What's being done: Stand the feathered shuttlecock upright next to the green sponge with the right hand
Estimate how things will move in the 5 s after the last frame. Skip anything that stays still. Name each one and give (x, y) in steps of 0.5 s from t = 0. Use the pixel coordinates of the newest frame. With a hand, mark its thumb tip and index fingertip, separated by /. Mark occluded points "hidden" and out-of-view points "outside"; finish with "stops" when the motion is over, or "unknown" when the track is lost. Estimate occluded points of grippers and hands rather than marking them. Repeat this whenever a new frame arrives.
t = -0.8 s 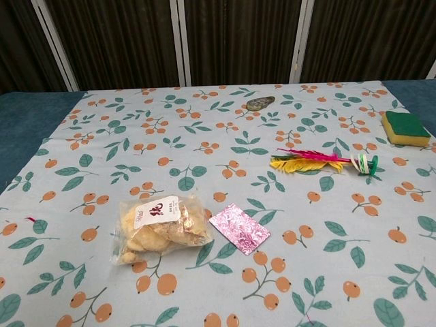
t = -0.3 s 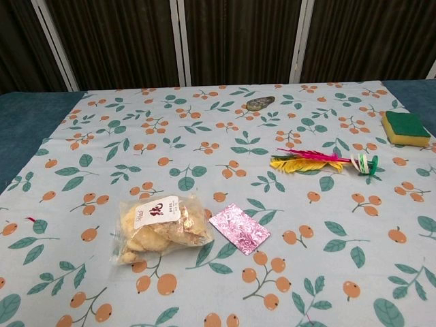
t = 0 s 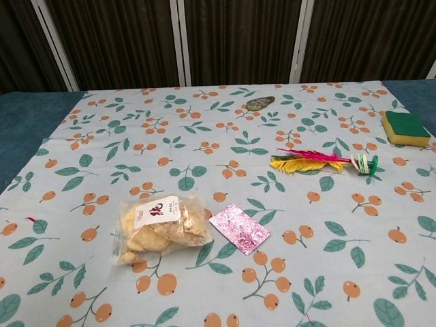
feathered shuttlecock: (323, 163) (323, 163) (323, 163) (323, 163) (323, 163) (323, 163) (318, 158) (311, 130) (339, 111) (356, 113) (369, 128)
right robot hand: outside outside (364, 148)/(356, 119) (305, 158)/(306, 145) (289, 157)/(293, 149) (286, 156)/(292, 152) (282, 147)/(287, 145) (298, 104)/(304, 98) (343, 80)/(350, 74) (373, 85)/(381, 76) (379, 99)/(388, 89)

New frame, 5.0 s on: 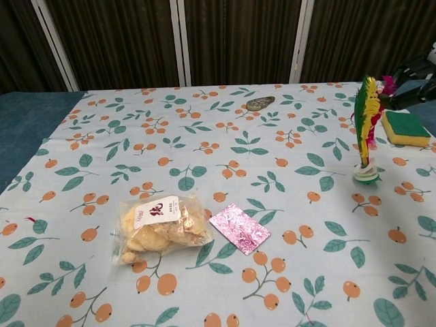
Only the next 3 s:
feathered shuttlecock: (369, 128) (379, 126) (397, 129) (410, 140) (417, 145) stops
right robot hand: (379, 99)/(388, 89) (391, 102)/(403, 91) (414, 110)/(426, 98) outside outside outside outside

